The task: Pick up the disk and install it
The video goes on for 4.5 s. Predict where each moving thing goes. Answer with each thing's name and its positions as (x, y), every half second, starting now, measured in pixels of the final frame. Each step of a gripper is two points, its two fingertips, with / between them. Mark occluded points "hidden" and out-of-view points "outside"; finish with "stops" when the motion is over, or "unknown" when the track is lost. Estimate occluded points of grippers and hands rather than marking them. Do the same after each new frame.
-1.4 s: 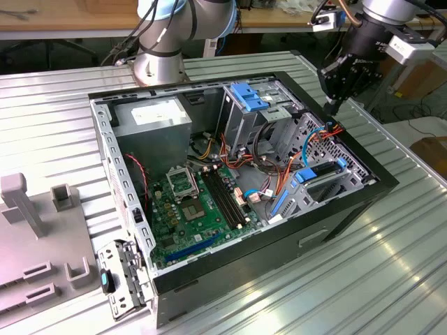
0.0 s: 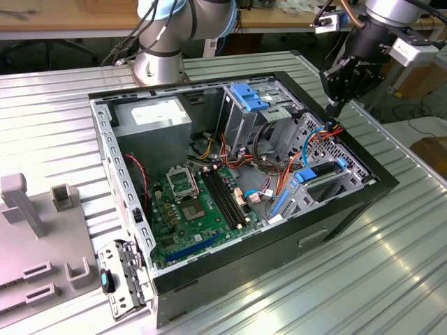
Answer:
gripper: (332, 112)/(332, 112) (332, 112)/(332, 112) (334, 114)/(334, 114) (335, 114)/(336, 114) (336, 115)/(337, 114) (334, 117)/(342, 116) (336, 121)/(345, 120) (337, 123)/(346, 122) (340, 124)/(343, 123) (344, 119)/(347, 118)

